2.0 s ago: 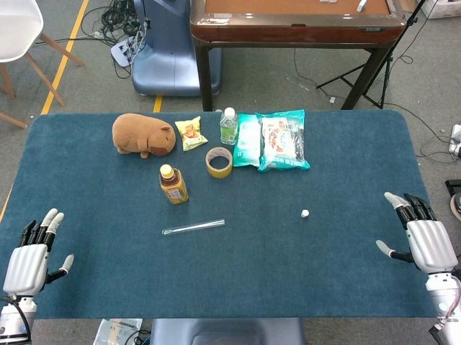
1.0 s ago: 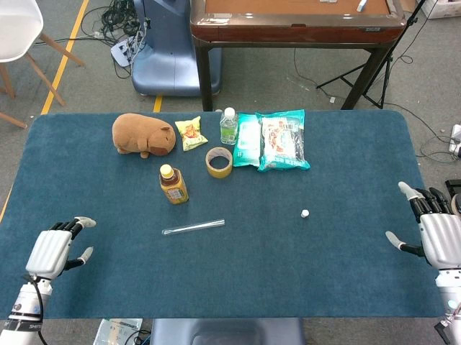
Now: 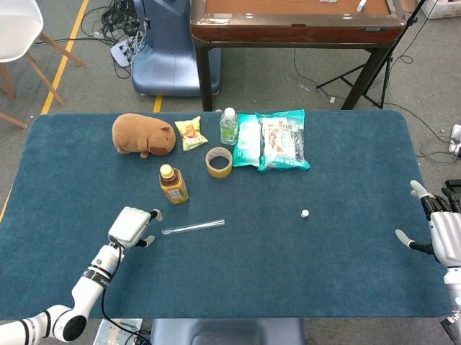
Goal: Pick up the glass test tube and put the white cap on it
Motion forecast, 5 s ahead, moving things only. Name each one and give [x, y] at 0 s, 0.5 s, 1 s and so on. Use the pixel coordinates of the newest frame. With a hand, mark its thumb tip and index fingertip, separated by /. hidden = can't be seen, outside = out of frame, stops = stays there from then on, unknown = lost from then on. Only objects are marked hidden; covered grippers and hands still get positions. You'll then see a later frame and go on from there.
glass test tube: [193, 227] [193, 227] [193, 227] [194, 228] [184, 233] [169, 229] [164, 228] [164, 228] [163, 230] [163, 230] [158, 227]
left robot hand: [153, 237]/[160, 218] [170, 237]/[176, 221] [174, 237]/[179, 223] [176, 236]/[178, 226] [166, 234]/[169, 225] [154, 233]/[157, 222] [155, 233]/[159, 222] [161, 233]/[165, 223] stops
right robot hand: [397, 231]/[412, 183] [403, 232]/[418, 184] [407, 234]/[424, 185] [407, 234]/[424, 185] [405, 234]/[421, 185] [401, 234]/[417, 185] [401, 235]/[418, 186] [405, 237]/[422, 188] [406, 237]/[425, 188] [407, 237]/[426, 189] [405, 234]/[420, 188]

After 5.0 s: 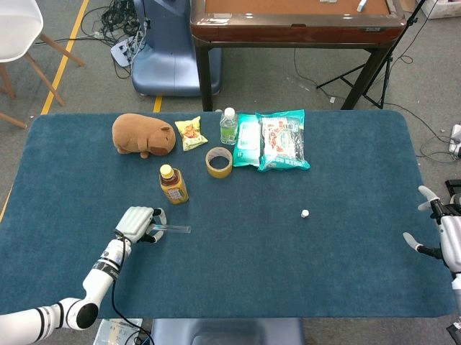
glass test tube: [158, 227] [146, 229] [139, 232] [136, 236] [136, 236] [136, 236] [135, 235] [134, 233] [136, 229] [152, 228] [164, 228]
small white cap: [305, 213] [305, 213] [305, 213] [305, 213] [305, 213] [305, 213] [304, 213] [300, 213] [278, 213] [232, 216] [216, 217]
left robot hand: [161, 232]/[164, 224] [149, 234]/[152, 224] [141, 238]/[144, 227] [139, 241]/[141, 231] [139, 241]/[142, 231] [139, 241]/[142, 230] [139, 240]/[141, 230] [138, 238]/[140, 228] [141, 234]/[143, 223] [156, 231]/[159, 221] [169, 231]/[171, 221]
right robot hand: [405, 234]/[420, 188] [361, 226]/[364, 196] [330, 217]/[330, 202] [313, 216]/[314, 206] [306, 217]/[308, 208] [303, 217]/[305, 208] [303, 217]/[304, 209] [298, 217]/[300, 209] [276, 217]/[278, 208] [232, 221]/[233, 210] [216, 222]/[217, 211]

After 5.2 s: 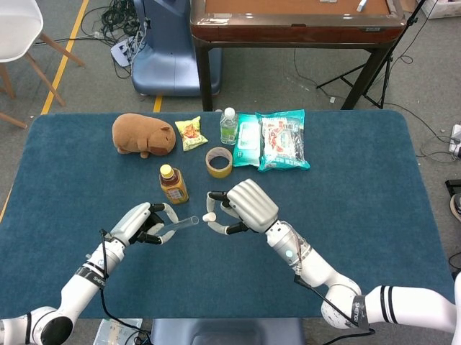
small white cap: [209, 217] [204, 219] [202, 219] [200, 219] [198, 219] [197, 220] [198, 222] [199, 224] [194, 225] [193, 230] [199, 235]
left robot hand: [174, 231]/[176, 221] [176, 232]/[179, 221] [176, 232]/[179, 222] [176, 232]/[179, 222] [177, 232]/[179, 222] [175, 231]/[177, 221] [172, 230]/[175, 220] [170, 229]/[172, 218] [166, 229]/[168, 219] [164, 230]/[166, 221] [170, 233]/[171, 224]
right robot hand: [210, 223]/[210, 211] [205, 225]/[205, 213] [203, 225]/[203, 213] [200, 225]/[201, 213] [197, 226]/[198, 213] [197, 226]/[197, 214] [198, 229]/[194, 209] [199, 231]/[189, 203] [222, 220]/[211, 189] [262, 208]/[254, 175] [293, 204]/[288, 169]

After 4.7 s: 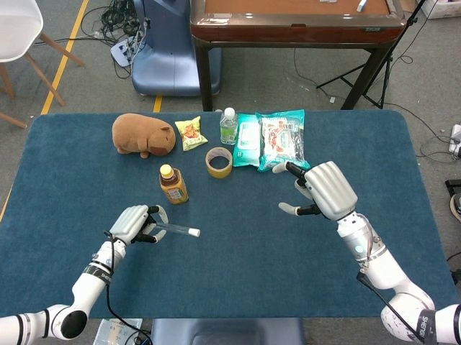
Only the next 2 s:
glass test tube: [164, 226] [171, 228] [173, 223] stops
small white cap: [194, 232] [200, 236] [201, 232] stops
left robot hand: [165, 231]/[166, 221] [172, 233]/[173, 223] [170, 233]/[174, 214] [139, 227]/[144, 204] [93, 225]/[95, 201]
right robot hand: [280, 205]/[274, 170] [298, 204]/[295, 169] [307, 204]/[305, 168] [339, 205]/[340, 169] [379, 223]/[384, 189]

